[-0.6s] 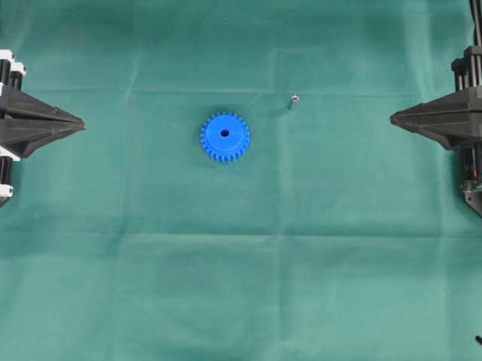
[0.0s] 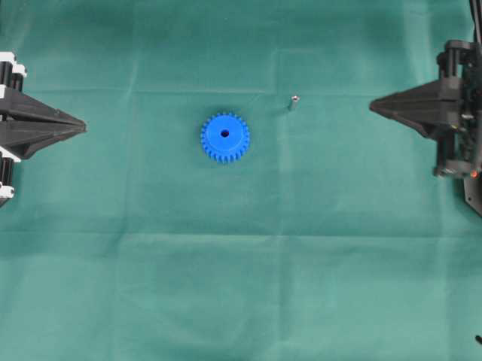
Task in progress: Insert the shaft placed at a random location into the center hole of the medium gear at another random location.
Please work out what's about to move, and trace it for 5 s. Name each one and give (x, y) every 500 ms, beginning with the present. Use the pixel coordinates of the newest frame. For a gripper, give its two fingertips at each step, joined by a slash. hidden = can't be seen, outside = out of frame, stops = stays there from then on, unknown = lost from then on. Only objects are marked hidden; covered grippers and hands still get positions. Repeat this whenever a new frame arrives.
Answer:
small metal shaft: (294, 102) (294, 102) (294, 102) (294, 102) (294, 102) (294, 96) (294, 90) (290, 88) (266, 103) (243, 118) (224, 130)
robot's left gripper: (63, 111)/(62, 116) (63, 111)/(62, 116) (66, 112)/(65, 118) (70, 115)/(69, 120) stops
robot's right gripper: (365, 104)/(365, 103) (326, 109)/(335, 71) (297, 111)/(306, 77) (286, 114)/(295, 82) (289, 100)/(290, 94) (289, 100)/(290, 94) (288, 80)/(290, 73) (286, 82)/(288, 76) (243, 111)/(244, 104) (218, 125)/(219, 118) (216, 130)/(217, 123)

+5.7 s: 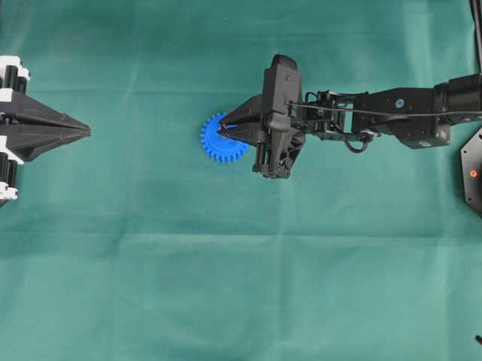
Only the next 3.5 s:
small metal shaft: (222, 131) (221, 127) (219, 123) (222, 120) (223, 125) (224, 130) stops
robot's right gripper: (214, 129)/(215, 122) (212, 117)/(213, 110) (212, 120)/(213, 114) (214, 116)/(216, 109) (215, 124)/(216, 117) (216, 128)/(218, 122) (218, 131)/(219, 125) (218, 134)/(220, 123)

